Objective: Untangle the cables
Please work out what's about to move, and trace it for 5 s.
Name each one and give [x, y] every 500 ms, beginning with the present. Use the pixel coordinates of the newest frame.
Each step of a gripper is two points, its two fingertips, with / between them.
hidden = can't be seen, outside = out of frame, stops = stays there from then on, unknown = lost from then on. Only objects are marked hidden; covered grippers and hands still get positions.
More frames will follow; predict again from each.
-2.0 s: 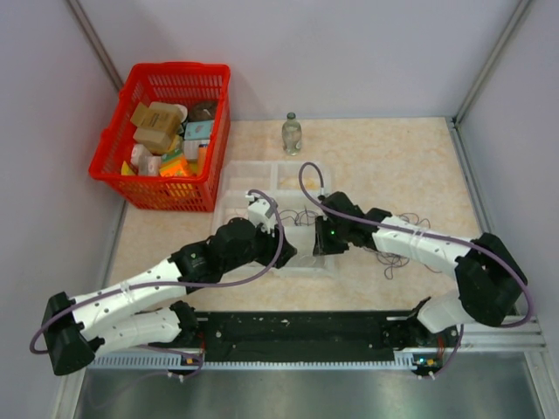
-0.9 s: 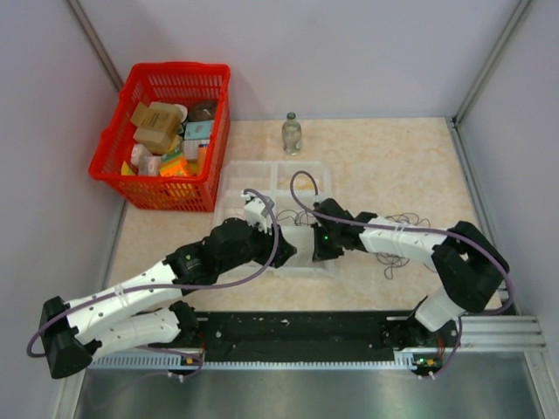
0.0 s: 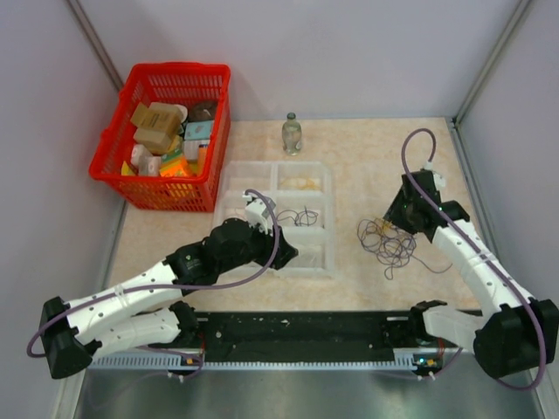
yellow cable: [382, 226] [382, 226] [380, 227] [374, 224] [371, 222] [373, 221] [375, 220] [382, 204] [391, 182] [347, 175] [324, 179]
dark purple cable: [404, 246] [404, 246] [403, 246] [398, 249] [396, 251] [396, 251] [396, 251] [392, 248] [387, 251] stops
dark purple cable: [390, 245] [390, 245] [390, 246] [385, 245] [381, 243] stops
dark purple cable: [384, 243] [384, 243] [382, 243] [374, 247] [369, 250] stops
robot's left gripper: [283, 245]/[297, 252] [285, 248]/[299, 254] [303, 238]/[317, 244] [359, 200]/[371, 200] [361, 219]/[370, 232] [370, 224]/[373, 227] [370, 219]/[370, 219] [371, 202]/[371, 202] [382, 170]/[382, 170] [338, 167]/[338, 167] [315, 175]/[315, 175]
robot's right gripper: [387, 217]/[397, 222] [390, 227]/[394, 229] [387, 220]/[387, 220] [378, 218]/[379, 218] [378, 222]/[378, 222] [379, 222]/[380, 222] [388, 225]/[408, 237] [403, 225]/[420, 239] [379, 233]/[397, 248] [366, 219]/[385, 225] [343, 211]/[356, 207]

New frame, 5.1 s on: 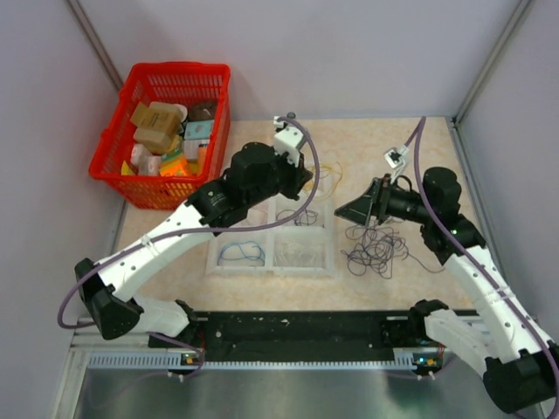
yellow cable: [321, 180] [313, 188] [307, 179] [305, 182] [304, 182] [303, 182] hidden hidden hidden [303, 182] [303, 182]
dark purple cable: [387, 251] [387, 251] [387, 251] [387, 251] [387, 251] [387, 251] [390, 249] [406, 213] [403, 169] [371, 172] [379, 192]
robot's left gripper: [312, 175]/[312, 175] [304, 188]/[304, 188] [304, 170]/[304, 170] [302, 171]/[302, 171] [286, 172]/[303, 176] [307, 167]/[326, 173] [338, 202]/[354, 214] [357, 193]/[373, 204] [367, 176]/[380, 196] [355, 173]/[366, 187] [363, 178]/[365, 181]
robot's right gripper: [336, 211]/[346, 205] [344, 200]/[362, 206] [358, 187]/[378, 197] [365, 194]/[386, 204] [368, 207]/[389, 217] [371, 255]/[385, 264] [382, 248]/[383, 248] [416, 184]/[417, 184] [405, 150]/[405, 150] [373, 157]/[373, 157] [367, 165]/[367, 165]

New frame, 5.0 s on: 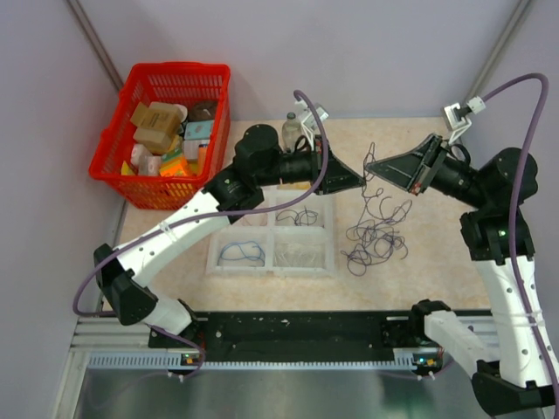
dark purple cable: [380, 194] [351, 182] [321, 178] [302, 150] [294, 169] [304, 206] [304, 209] [303, 210] stops
robot's left gripper: [364, 179]/[364, 180] [333, 163]/[333, 163] [304, 145]/[304, 145] [273, 116]/[273, 116] [282, 129]/[282, 129] [290, 201]/[290, 201] [276, 201]/[276, 201] [289, 204]/[289, 204] [288, 200]/[288, 200] [290, 224]/[290, 224] [285, 208]/[300, 210]
robot's right gripper: [367, 165]/[367, 165] [401, 163]/[429, 178] [391, 215]/[422, 228] [384, 218]/[414, 230] [381, 220]/[409, 232] [381, 222]/[409, 234] [381, 223]/[409, 235] [381, 225]/[409, 237] [381, 226]/[409, 238] [379, 233]/[407, 245] [377, 236]/[404, 249]

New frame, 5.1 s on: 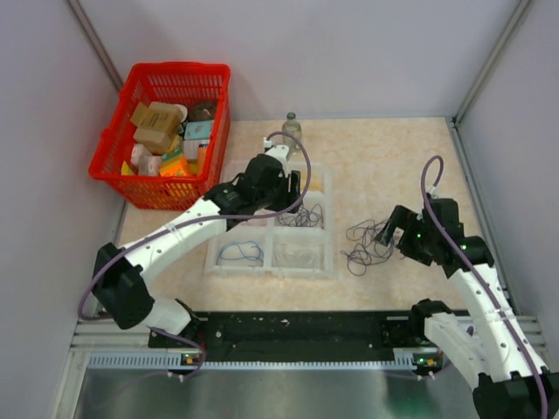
dark purple cable: [380, 240] [380, 240] [379, 240] [378, 240] [379, 238] [379, 231] [390, 229] [404, 236] [397, 240] [393, 236] [378, 238]
dark purple cable: [369, 249] [369, 249] [369, 249] [369, 249] [369, 246] [373, 237] [386, 231] [397, 233] [397, 234] [394, 235] [383, 242]
robot's left gripper: [282, 198]/[301, 202] [320, 213]/[339, 225] [320, 226]/[337, 240] [319, 228]/[335, 243] [318, 231]/[335, 245] [325, 216]/[343, 230] [350, 180]/[363, 195] [377, 206]/[386, 226] [399, 217]/[403, 233] [410, 218]/[410, 218] [386, 214]/[386, 214]
robot's right gripper: [376, 239]/[404, 252] [384, 240]/[398, 250] [366, 233]/[374, 237] [360, 233]/[367, 236] [365, 232]/[366, 232] [410, 153]/[411, 153] [464, 116]/[464, 116] [472, 114]/[472, 114] [470, 115]/[470, 115] [467, 117]/[467, 117] [410, 165]/[433, 174]

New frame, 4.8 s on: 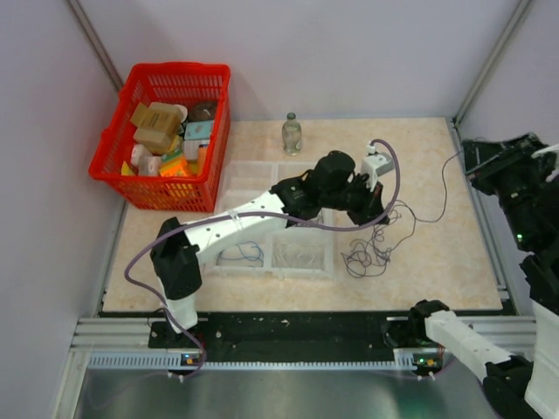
dark purple cable: [382, 236] [371, 241] [363, 242] [360, 236] [364, 232] [368, 229] [369, 228] [369, 216] [307, 209] [332, 183] [316, 190]
dark purple cable: [389, 239] [373, 249] [360, 253] [355, 255] [355, 256] [355, 257] [354, 258] [360, 248] [366, 235] [382, 236] [382, 241]
robot's left gripper: [388, 220]/[388, 220] [377, 215]/[377, 215] [375, 206]/[375, 206] [384, 195]/[384, 195] [389, 179]/[389, 179] [393, 183]/[393, 183] [397, 182]/[397, 182] [386, 178]/[386, 178] [277, 138]/[277, 138] [301, 135]/[301, 135] [217, 128]/[217, 128]
robot's right gripper: [463, 138]/[468, 141] [381, 220]/[408, 232] [378, 226]/[392, 247] [360, 230]/[365, 254] [369, 224]/[384, 248] [365, 245]/[376, 275] [353, 246]/[353, 263] [366, 236]/[366, 236] [421, 214]/[421, 215] [460, 209]/[460, 209] [458, 207]/[458, 207]

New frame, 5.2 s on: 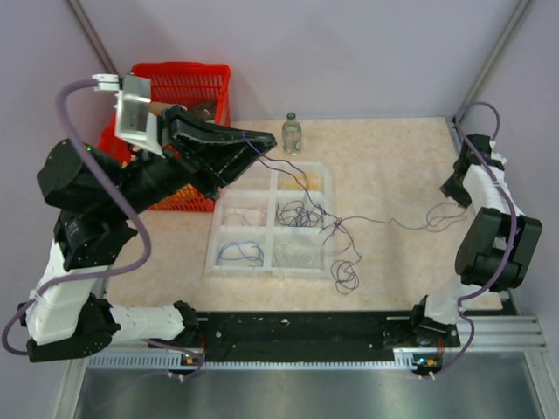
dark purple cable: [307, 195] [316, 214] [310, 218] [311, 209] [316, 207] [304, 189] [235, 186] [267, 168] [318, 165] [300, 191] [300, 192]
dark purple cable: [382, 244] [366, 270] [359, 278] [360, 278] [361, 278] [366, 271] [378, 263] [387, 261] stops
robot's left gripper: [274, 135]/[274, 135] [322, 151]/[322, 151] [327, 150]/[327, 150] [323, 142]/[323, 142] [327, 137]/[327, 137] [315, 130]/[315, 130] [147, 109]/[147, 109] [308, 114]/[308, 114] [295, 106]/[295, 106] [302, 127]/[302, 127] [306, 151]/[306, 151]
robot's right gripper: [450, 197]/[459, 205] [402, 186]/[422, 204] [339, 243]/[352, 262] [350, 243]/[365, 246] [325, 264]/[334, 256] [341, 250]/[341, 250] [404, 250]/[404, 250] [395, 211]/[415, 222] [392, 213]/[412, 223] stops

